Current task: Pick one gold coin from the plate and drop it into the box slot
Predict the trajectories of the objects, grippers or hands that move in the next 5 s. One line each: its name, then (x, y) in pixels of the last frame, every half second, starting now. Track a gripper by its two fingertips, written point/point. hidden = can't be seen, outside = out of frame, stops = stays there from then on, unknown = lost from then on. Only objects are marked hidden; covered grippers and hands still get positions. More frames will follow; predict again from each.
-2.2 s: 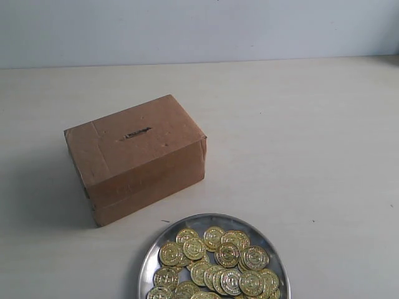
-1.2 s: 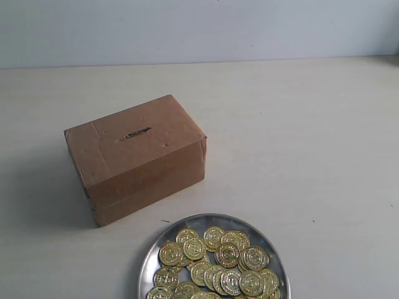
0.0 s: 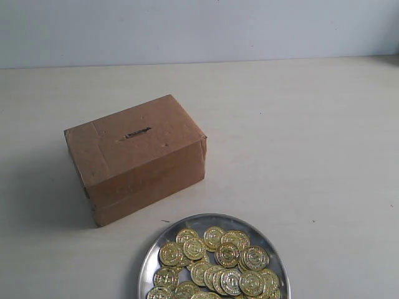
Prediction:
robot's right gripper: outside (336, 49)/(337, 48) (249, 157)/(249, 157) (210, 279)/(214, 249) (211, 277)/(228, 251) outside/(220, 273) outside/(197, 290) outside/(197, 292) outside/(198, 289) outside/(196, 291) outside/(195, 292)

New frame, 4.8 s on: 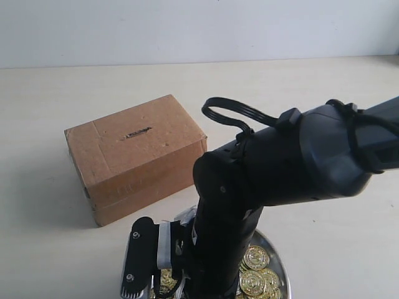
robot's right gripper: outside/(194, 292) outside/(196, 292) outside outside/(198, 295) outside/(202, 291) outside/(202, 295) outside/(196, 284) outside/(197, 278) outside/(187, 260) outside/(188, 261) (192, 295)/(191, 254)

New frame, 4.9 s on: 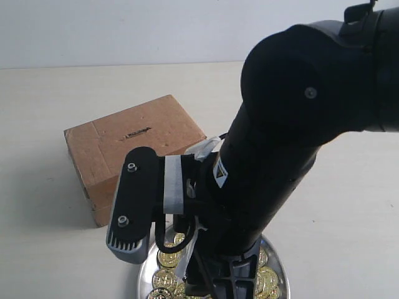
gold coin: hidden (191, 250) (175, 224) hidden hidden hidden hidden hidden hidden hidden hidden
robot's left gripper: outside (53, 175)/(53, 175) (113, 206)/(119, 190) (153, 225)/(162, 209) (160, 226)/(173, 208) (164, 222)/(176, 203) (173, 222)/(182, 208) (174, 220)/(182, 208) (177, 215)/(178, 214) (175, 214)/(176, 214) (176, 190)/(177, 190)
robot's right gripper: (191, 298)/(190, 257) (191, 279)/(189, 238) (173, 252)/(176, 212) (167, 237)/(171, 201) (164, 235)/(169, 200) (163, 235)/(169, 199) (164, 235)/(169, 199) (164, 235)/(169, 199) (159, 233)/(166, 193) (171, 243)/(184, 187) (220, 236)/(220, 236)

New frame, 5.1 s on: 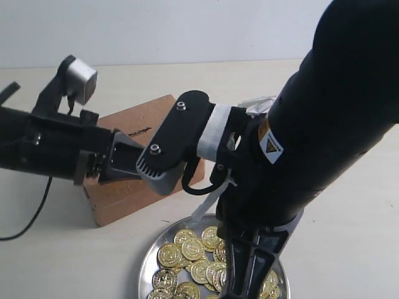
gold coin: hidden (129, 105) (131, 110) (133, 119) (135, 128) hidden hidden hidden hidden hidden hidden
robot's left gripper: (178, 172)/(178, 172) (130, 105)/(131, 106) (140, 120)/(140, 121) (141, 131)/(142, 132) (141, 132)/(142, 133) (139, 128)/(144, 137) (134, 96)/(134, 97) (70, 17)/(70, 18) outside outside outside
robot's right gripper: (224, 238)/(224, 238) (224, 237)/(224, 237) (223, 236)/(223, 236) (222, 236)/(222, 235) (222, 236)/(222, 235) (222, 236)/(222, 235) (200, 201)/(200, 200) (233, 98)/(234, 98) (231, 98)/(231, 98) outside outside

